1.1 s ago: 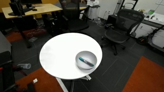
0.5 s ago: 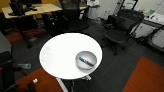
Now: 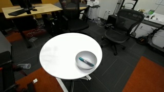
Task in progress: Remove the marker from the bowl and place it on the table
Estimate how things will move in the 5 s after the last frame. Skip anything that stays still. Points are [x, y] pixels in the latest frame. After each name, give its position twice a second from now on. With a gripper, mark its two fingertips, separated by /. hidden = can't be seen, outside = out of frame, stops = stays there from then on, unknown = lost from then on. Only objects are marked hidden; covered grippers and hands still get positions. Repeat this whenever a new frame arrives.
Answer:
gripper: [30, 13]/[31, 7] [43, 1]/outside [56, 2]/outside [67, 17]/[74, 6] [75, 32]/[82, 20] [77, 44]/[83, 34] [80, 49]/[86, 40] [82, 58]/[89, 49] [83, 61]/[89, 53] [83, 66]/[88, 59] [85, 66]/[88, 61]

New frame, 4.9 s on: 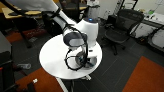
teal marker: [86, 62] [86, 62] [82, 54] [79, 45] [73, 36] [58, 35] [55, 43] [57, 51] [60, 57] [61, 59] [61, 60]
gripper: [84, 67]/[88, 61] [87, 65]/[88, 63] [88, 63]/[89, 62] [88, 52]/[89, 50] [76, 37]/[76, 36] [60, 36]/[61, 34] [58, 43]/[58, 42] [60, 51]/[60, 49] [63, 57]/[62, 54] [63, 52]/[62, 46] [64, 44]/[64, 37]

